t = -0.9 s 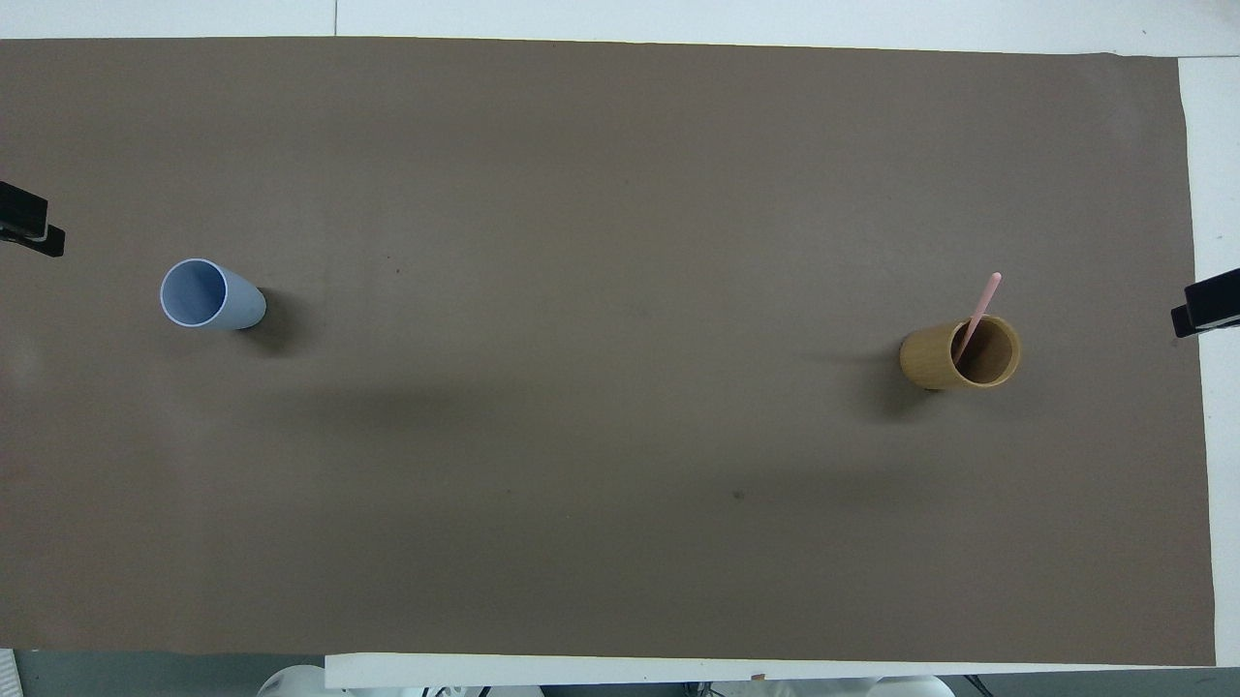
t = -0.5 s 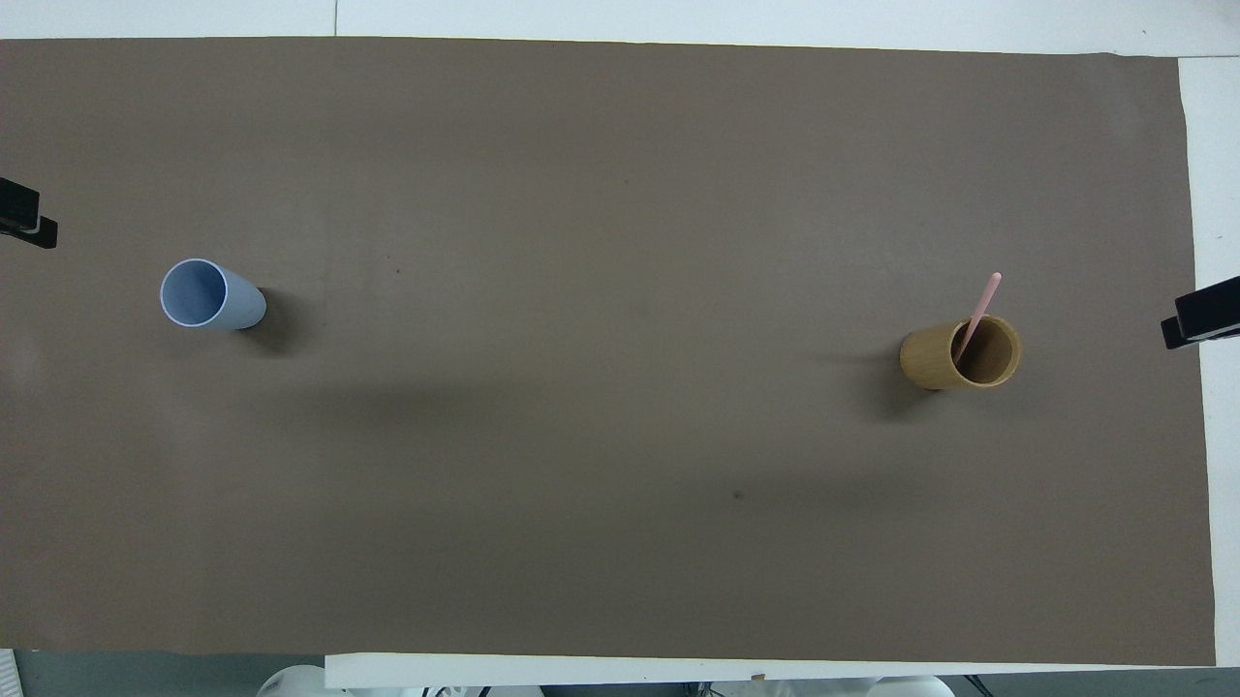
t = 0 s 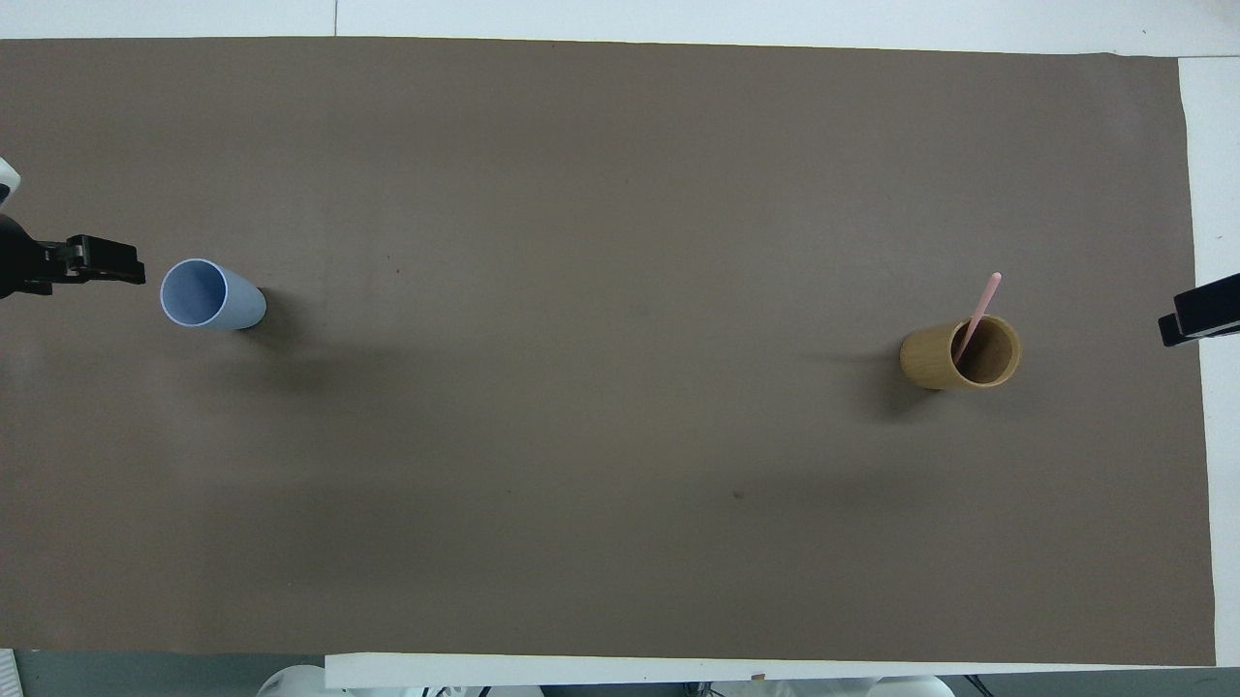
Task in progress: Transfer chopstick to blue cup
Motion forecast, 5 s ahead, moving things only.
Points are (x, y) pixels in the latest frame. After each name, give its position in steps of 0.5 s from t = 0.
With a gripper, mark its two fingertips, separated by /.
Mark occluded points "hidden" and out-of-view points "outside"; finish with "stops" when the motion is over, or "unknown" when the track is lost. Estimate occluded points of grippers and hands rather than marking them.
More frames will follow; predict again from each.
blue cup: (211, 294) (211, 294) (245, 293) (357, 294) (463, 338) (511, 358) stops
robot's left gripper: (126, 270)/(37, 281) (180, 295)/(109, 305) (163, 298)/(157, 299) (358, 296)/(354, 297) (488, 357)/(484, 358) (466, 323)/(405, 339) (110, 253)/outside (68, 254)/outside stops
robot's right gripper: outside/(1172, 330) outside/(1171, 331) outside/(1171, 331) outside/(1171, 331) outside/(1170, 331) outside/(1169, 332) (1213, 268)/(1105, 279) (1060, 257)/(979, 288) (1025, 269)/(952, 302) (995, 274)/(942, 298) (995, 293)/(958, 311)

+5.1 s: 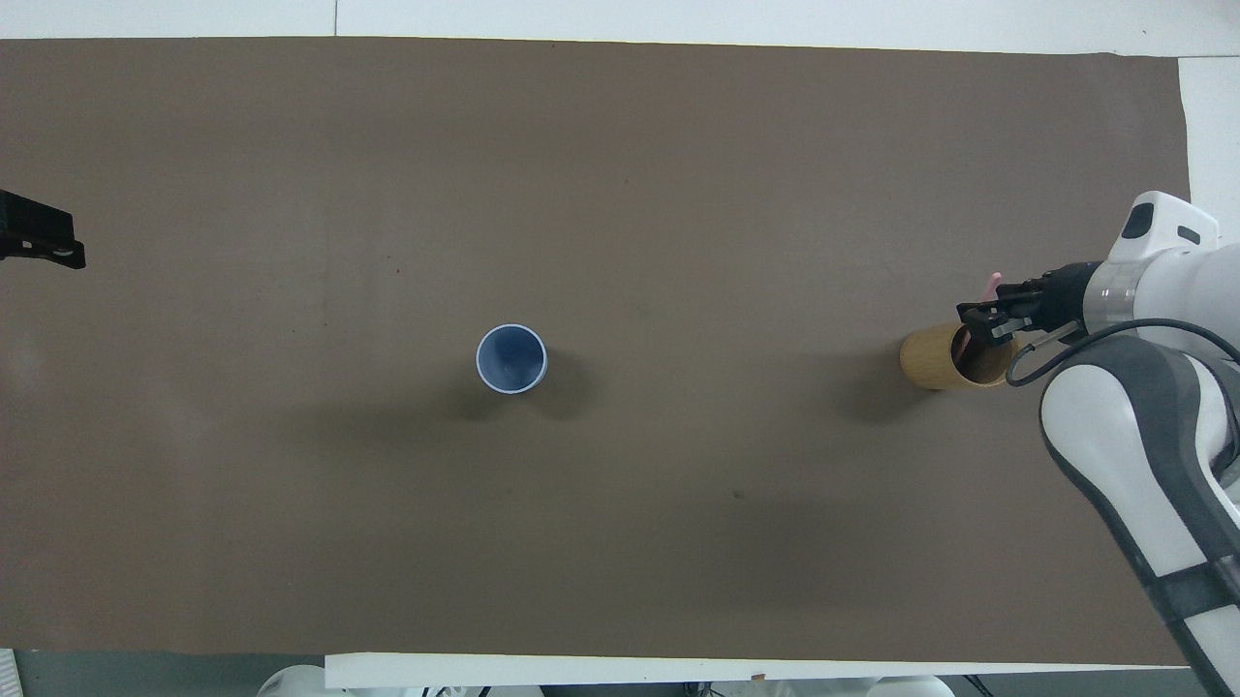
pink chopstick: (973, 325) (980, 322) (1024, 289) (944, 219) (616, 255) (546, 283) (522, 310) (519, 322) stops
robot's right gripper: (993, 293)/(958, 310) (979, 300)/(967, 306) (1056, 261)/(1049, 265) (980, 180)/(971, 183) (618, 237)/(609, 238) (532, 264)/(524, 265) (541, 287)/(529, 289) (616, 244)/(544, 251) (1046, 204)/(937, 214) outside/(1176, 275) outside/(1164, 287)

